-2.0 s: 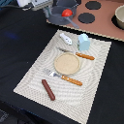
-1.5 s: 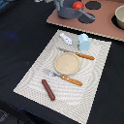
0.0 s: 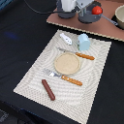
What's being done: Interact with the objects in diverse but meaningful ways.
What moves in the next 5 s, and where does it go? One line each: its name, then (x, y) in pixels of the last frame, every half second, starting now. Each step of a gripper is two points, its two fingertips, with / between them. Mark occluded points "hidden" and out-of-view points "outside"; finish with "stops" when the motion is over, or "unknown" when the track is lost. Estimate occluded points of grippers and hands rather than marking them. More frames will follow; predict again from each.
gray frying pan: (92, 15) (93, 12) (92, 12) (92, 12) (92, 12) (91, 14) (91, 15) stops
red tomato: (97, 10) (98, 9) (97, 9) (97, 8) (96, 9) (96, 11) (96, 12) (95, 12) stops
gripper: (83, 12)/(84, 12) (86, 9)/(86, 9) (85, 11)/(85, 11) (86, 9)/(86, 9) (87, 13)/(87, 13) (85, 15)/(86, 15) (84, 15)/(85, 15) (83, 15)/(83, 15) (81, 16)/(86, 12) (82, 6)/outside (76, 5)/outside

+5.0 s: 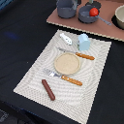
white and blue toy fish: (66, 39) (66, 39) (66, 39) (66, 39) (66, 39) (66, 39) (66, 39) (66, 39) (66, 39) (62, 35) (53, 31)
gripper: (76, 5)/outside (68, 17)/(83, 12) (65, 21)/(80, 17) (63, 27)/(77, 22) (63, 33)/(75, 29) (61, 36)/(74, 31) (60, 39)/(72, 34) (60, 39)/(72, 35) (64, 38)/(69, 36) (62, 35)/(66, 33) (50, 29)/(55, 27)

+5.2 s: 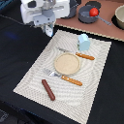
white and blue toy fish: (48, 30) (34, 40) (24, 50) (21, 61) (21, 71) (24, 79) (30, 83) (32, 85) (32, 85) hidden hidden
gripper: (44, 28)/(50, 27) (32, 37)/(37, 36) (19, 48)/(26, 47) (17, 58)/(24, 57) (14, 71)/(21, 69) (20, 76)/(26, 73) (24, 79)/(32, 75) (19, 79)/(39, 70) (30, 80)/(51, 70) (43, 88)/(61, 77) (44, 92)/(62, 81)

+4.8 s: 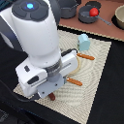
brown sausage: (48, 90) (48, 90) (48, 90) (47, 91) (46, 91) (53, 86) (65, 71) (74, 52) (82, 35) (89, 17) (95, 2)
gripper: (45, 91)/(62, 81) (43, 92)/(60, 81) (42, 93)/(58, 83) (42, 93)/(53, 86) (44, 92)/(47, 90) (50, 90)/(53, 88) (63, 71)/(67, 69) (74, 53)/(78, 50) (81, 32)/(85, 30) (88, 11)/(92, 9) outside

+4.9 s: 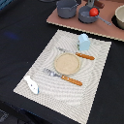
brown sausage: (95, 2) hidden hidden (94, 0) (93, 3) (90, 8) (85, 13) (85, 14) (85, 14) (85, 14) hidden
gripper: (93, 1)/outside outside outside outside (92, 3)/(94, 2) (91, 5)/(93, 4) (88, 5)/(99, 3) (88, 0)/outside (87, 3)/(105, 4) (79, 15)/(98, 18) (68, 28)/(86, 33)

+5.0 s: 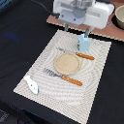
white and blue toy fish: (32, 85) (32, 85) (32, 85) (32, 85) (32, 85) (32, 85) (32, 85) (32, 85) (32, 85) (32, 85) (34, 87)
gripper: (68, 28)/(86, 33) (56, 42)/(73, 49) (42, 57)/(58, 67) (32, 64)/(49, 75) (29, 68)/(50, 68) (29, 74)/(47, 64) (26, 81)/(41, 67) (27, 85)/(41, 71) (23, 89)/(37, 75) (20, 92)/(35, 79) (24, 90)/(31, 84)

